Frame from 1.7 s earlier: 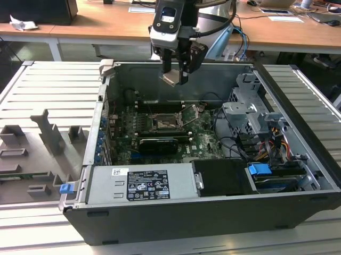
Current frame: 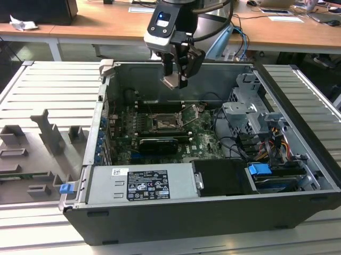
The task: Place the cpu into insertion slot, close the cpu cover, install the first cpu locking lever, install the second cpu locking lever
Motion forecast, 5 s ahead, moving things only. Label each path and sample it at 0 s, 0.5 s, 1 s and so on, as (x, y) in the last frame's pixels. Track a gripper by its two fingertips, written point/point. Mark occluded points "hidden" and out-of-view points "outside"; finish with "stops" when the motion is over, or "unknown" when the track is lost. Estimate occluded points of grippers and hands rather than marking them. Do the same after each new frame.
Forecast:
silver square CPU: (173, 81) (173, 82) (173, 83) (173, 85) (173, 86) (173, 87) (173, 88) (173, 89) (173, 91) (173, 93) (172, 95)
gripper: (181, 88)/(169, 78) (181, 89)/(169, 79) (181, 91)/(169, 81) (181, 92)/(170, 82) (180, 93)/(170, 83) (180, 94)/(170, 84) (180, 95)/(170, 84) (180, 96)/(170, 85) (179, 99)/(171, 88) (178, 102)/(172, 90) (178, 103)/(172, 92)

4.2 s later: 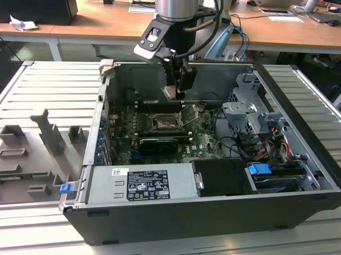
silver square CPU: (173, 92) (172, 94) (172, 96) (172, 97) (172, 99) (172, 101) (172, 104) (171, 106) stops
gripper: (179, 100)/(172, 89) (178, 102)/(172, 91) (178, 103)/(172, 92) (178, 105)/(172, 94) (177, 107)/(172, 95) (177, 108)/(172, 96) (176, 112)/(172, 100) (176, 115)/(172, 103) stops

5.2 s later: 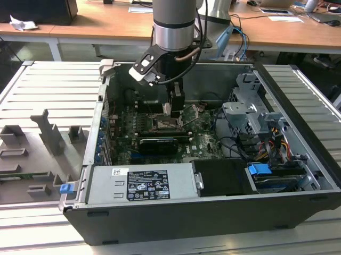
silver square CPU: (170, 109) (170, 110) (169, 111) (168, 113) (167, 113) (167, 113) (167, 114) (167, 114) (166, 114) (166, 115) (166, 117)
gripper: (175, 117)/(172, 106) (174, 119)/(172, 107) (173, 119)/(171, 108) (172, 121)/(170, 109) (170, 121)/(169, 110) (170, 121)/(168, 110) (170, 122)/(168, 110) (170, 122)/(168, 111) (169, 122)/(168, 111) (169, 124)/(167, 112) (168, 126)/(167, 115)

